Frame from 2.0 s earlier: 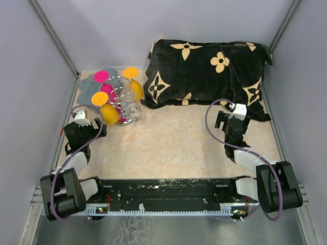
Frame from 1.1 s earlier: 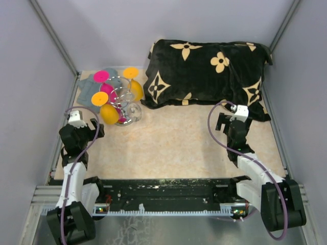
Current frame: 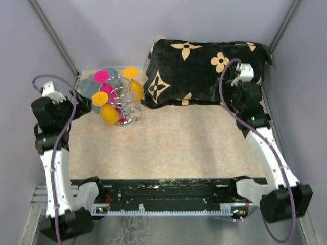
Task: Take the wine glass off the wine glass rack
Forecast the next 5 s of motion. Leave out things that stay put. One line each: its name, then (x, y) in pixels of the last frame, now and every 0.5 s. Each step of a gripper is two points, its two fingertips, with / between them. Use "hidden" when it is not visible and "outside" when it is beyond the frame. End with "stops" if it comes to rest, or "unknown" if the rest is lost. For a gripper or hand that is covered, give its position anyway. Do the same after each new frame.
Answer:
robot's left gripper: (75, 107)/(91, 100) (80, 90)/(90, 80) (87, 86)/(91, 75) (95, 84)/(96, 76) (94, 80)/(95, 75) (95, 78)/(95, 77) (95, 78)/(95, 78) (95, 78)/(95, 78) (92, 77)/(92, 77) stops
robot's right gripper: (212, 88)/(231, 88) (188, 74)/(202, 76) (168, 69)/(178, 72) (165, 67)/(175, 71) (165, 67)/(175, 71) (166, 67)/(175, 71) (166, 67)/(175, 71) (166, 69)/(176, 72) (166, 69)/(176, 73) (166, 71)/(177, 74) (166, 72)/(177, 76)

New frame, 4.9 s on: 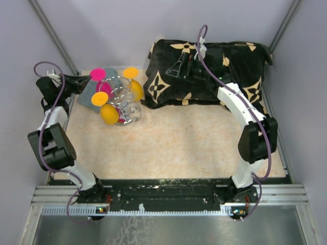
pink wine glass: (102, 85) (103, 81) (100, 70) (96, 57) (100, 49) (132, 57) (165, 76) (177, 94) (179, 107) (180, 109) (181, 110)
robot's left gripper: (90, 76)/(90, 76) (92, 73)/(92, 73) (90, 72)/(90, 72) (85, 57)/(85, 57) (87, 43)/(87, 43) (121, 56)/(121, 56) (160, 87)/(160, 87) (170, 114)/(170, 114) (170, 127)/(170, 127) (168, 131)/(168, 131) (168, 131)/(168, 131)
robot's right gripper: (166, 72)/(177, 76) (167, 73)/(179, 77) (168, 72)/(180, 75) (168, 73)/(179, 77) (168, 75)/(180, 77) (186, 64)/(199, 67) (204, 56)/(218, 58) (203, 65)/(219, 66) (199, 76)/(212, 76) (188, 92)/(200, 91) (184, 97)/(195, 96)

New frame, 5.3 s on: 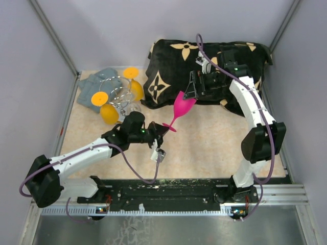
pink wine glass: (182, 109) (183, 109) (190, 106) (210, 97) (227, 106) (225, 108) stops
yellow wine glass: (106, 109) (106, 109) (106, 109) (106, 109) (106, 109) (106, 109) (106, 109) (104, 109) (96, 109) stops
chrome wire glass rack: (121, 102) (121, 102) (121, 102) (121, 102) (121, 102) (121, 102) (121, 102) (120, 102) (114, 101) stops
clear wine glass: (131, 107) (131, 107) (131, 107) (131, 107) (131, 107) (131, 107) (131, 107) (130, 107) (123, 107) (125, 108) (125, 108)
robot's left gripper: (169, 129)/(169, 129) (170, 129)/(170, 129) (171, 128)/(171, 128) (174, 94)/(176, 110) (178, 62)/(189, 76) (147, 61)/(161, 66) (127, 67)/(143, 68) (119, 78)/(134, 76) (91, 83)/(105, 75) (88, 83)/(100, 75) (83, 99)/(90, 86)
robot's right gripper: (183, 99)/(193, 97) (182, 99)/(189, 98) (182, 101)/(183, 101) (214, 83)/(214, 83) (223, 98)/(223, 98) (221, 98)/(222, 98) (218, 104)/(220, 104) (211, 101)/(221, 102) (213, 82)/(227, 84) stops

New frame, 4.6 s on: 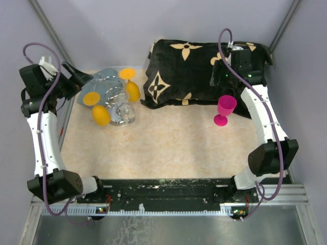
yellow wine glass: (98, 109) (98, 109) (98, 109) (98, 109) (98, 109) (98, 109) (97, 109) (97, 109) (96, 109) (94, 111) (85, 111)
robot's left gripper: (82, 87)/(93, 76) (82, 100)/(88, 87) (86, 108)/(88, 96) (89, 105)/(89, 97) (90, 107)/(90, 100) (88, 106)/(88, 101) (88, 103)/(88, 103) (88, 103)/(88, 103) (87, 102)/(87, 102) (85, 104)/(85, 104) (79, 106)/(79, 106)
robot's right gripper: (211, 82)/(225, 83) (210, 82)/(224, 83) (210, 83)/(224, 84) (209, 85)/(223, 87) (209, 85)/(223, 86) (209, 85)/(223, 86) (207, 85)/(224, 87) (207, 86)/(225, 88) stops

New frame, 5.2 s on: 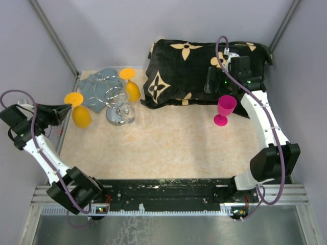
yellow wine glass: (79, 110) (65, 84) (97, 61) (134, 60) (174, 84) (190, 107) (196, 110) (198, 113) (200, 111) (207, 104) (228, 85)
robot's left gripper: (70, 105)/(70, 105) (60, 86)/(60, 86) (98, 71)/(98, 71) (133, 81)/(133, 81) (165, 107)/(165, 107) (176, 128)/(176, 128) (179, 129)/(179, 129) (180, 131)/(180, 131) (183, 129)/(183, 129) (183, 108)/(184, 117) (178, 67)/(189, 76)
robot's right gripper: (206, 88)/(224, 89) (206, 82)/(224, 83) (207, 75)/(226, 76) (209, 58)/(229, 59) (211, 61)/(230, 62) (209, 73)/(228, 74) (198, 89)/(214, 90) (192, 94)/(206, 95) (185, 105)/(196, 105) (198, 95)/(199, 95) (223, 78)/(223, 79)

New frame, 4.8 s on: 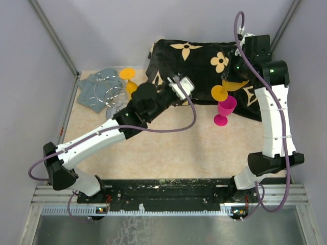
yellow wine glass: (231, 85) (221, 84) (207, 89) (205, 98) (203, 107) (202, 110) stops
robot's left gripper: (182, 76)/(191, 86) (144, 46)/(158, 50) (118, 57)/(133, 59) (117, 59)/(133, 61) (118, 61)/(134, 63) (120, 61)/(135, 63) (110, 58)/(125, 57) (77, 58)/(90, 50) (81, 74)/(92, 62) (80, 78)/(88, 65) (82, 78)/(89, 64)
robot's right gripper: (223, 76)/(224, 76) (215, 79)/(216, 79) (199, 83)/(199, 83) (195, 105)/(196, 105) (195, 105)/(195, 105) (190, 106)/(200, 105) (183, 78)/(199, 79) (153, 62)/(163, 66) (140, 62)/(145, 68) (136, 67)/(141, 72) (134, 74)/(139, 79)

